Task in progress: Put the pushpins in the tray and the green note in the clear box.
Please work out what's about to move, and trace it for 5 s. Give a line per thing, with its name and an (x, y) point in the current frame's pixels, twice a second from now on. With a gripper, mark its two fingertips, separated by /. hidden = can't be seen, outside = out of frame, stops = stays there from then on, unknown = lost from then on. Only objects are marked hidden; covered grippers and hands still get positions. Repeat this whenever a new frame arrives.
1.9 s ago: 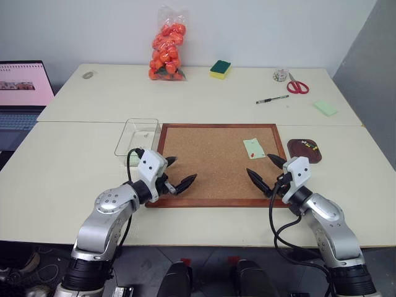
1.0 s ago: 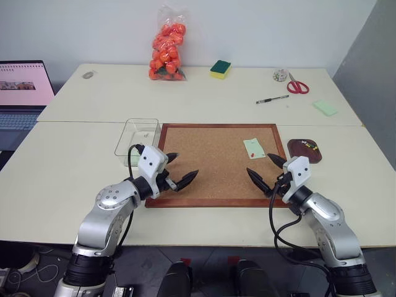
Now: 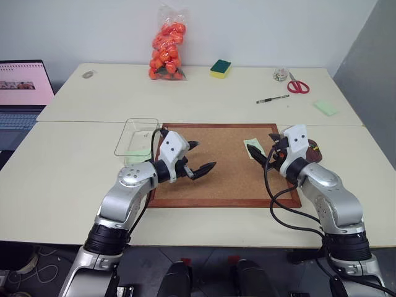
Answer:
left gripper: (200, 143)/(217, 162) (209, 150)/(216, 157) (213, 158)/(215, 161) (215, 162)/(216, 163) (218, 163)/(219, 164) (219, 165)/(221, 167) (220, 166)/(221, 167) (220, 167)/(221, 168) stops
right gripper: (246, 144)/(269, 134) (250, 145)/(273, 135) (246, 143)/(268, 134) (242, 143)/(263, 135) (240, 146)/(261, 137) (239, 147)/(260, 138) (238, 146)/(259, 138) (245, 144)/(255, 140) (249, 141)/(252, 140) (249, 137)/(252, 136) (268, 128)/(270, 127)

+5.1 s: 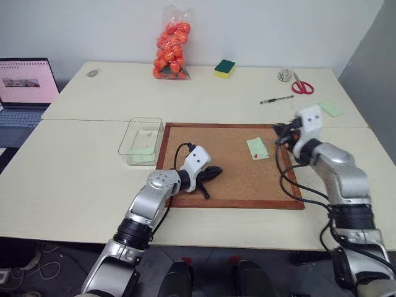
right gripper: (273, 126)/(275, 125) (306, 142)/(308, 141) (300, 146)/(312, 141) (286, 147)/(299, 142) (270, 151)/(283, 146) (258, 154)/(269, 149) (260, 154)/(267, 150) (262, 154)/(266, 151) (265, 151)/(267, 150) (281, 147)/(282, 146) (304, 153)/(306, 151)

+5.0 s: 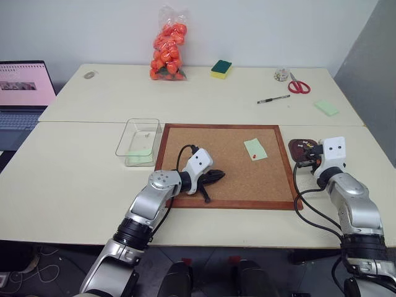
green note: (256, 149) (256, 149) (256, 149) (256, 149) (256, 149) (256, 149) (254, 144) (253, 141) (248, 143) (241, 146) (237, 147)
left gripper: (225, 173)/(226, 174) (225, 173)/(226, 174) (225, 173)/(226, 174) (225, 173)/(226, 174) (225, 173)/(226, 174) (225, 173)/(226, 174) (225, 173)/(226, 174) (215, 144)/(222, 151) (217, 135)/(225, 155) (228, 135)/(230, 164) (235, 138)/(235, 160)
right gripper: (304, 153)/(306, 151) (297, 154)/(308, 148) (259, 151)/(278, 144) (247, 156)/(262, 150) (250, 155)/(257, 152) (252, 154)/(254, 153) (250, 146)/(252, 145) (248, 142)/(250, 141) (245, 144)/(247, 143) (239, 148)/(241, 147) (236, 151)/(238, 149)

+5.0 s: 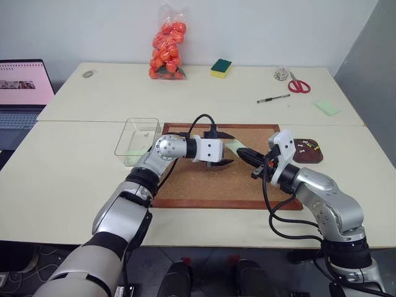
green note: (237, 147) (237, 147) (240, 146) (240, 145) (240, 142) (233, 146) (232, 142) (217, 132) (173, 110) (140, 119) (127, 117)
left gripper: (235, 138)/(235, 160) (236, 142)/(233, 147) (237, 141)/(234, 144) (237, 141)/(234, 144) (236, 139)/(233, 142) (229, 145)/(229, 147) (225, 142)/(228, 145) (212, 134)/(215, 136) (171, 116)/(173, 117) (137, 127)/(140, 129) (121, 128)/(144, 132)
right gripper: (236, 151)/(238, 149) (235, 152)/(237, 149) (236, 148)/(238, 145) (237, 144)/(238, 142) (250, 133)/(251, 131) (305, 137)/(306, 135) (305, 145)/(310, 143) (286, 142)/(302, 134) (241, 142)/(255, 122) (213, 150)/(222, 124) (214, 151)/(223, 125)

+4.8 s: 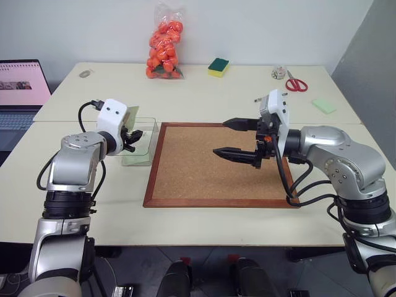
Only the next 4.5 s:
green note: (130, 118) (122, 116) (133, 118) (133, 118) (133, 119) (134, 123) (137, 130) (127, 119) (130, 127) (137, 139)
left gripper: (124, 128)/(143, 132) (117, 127)/(147, 132) (126, 127)/(153, 141) (126, 127)/(156, 138) (124, 128)/(152, 143) (125, 131)/(151, 148) (132, 139)/(160, 150) (123, 129)/(155, 138) (117, 127)/(146, 140) (117, 125)/(146, 135)

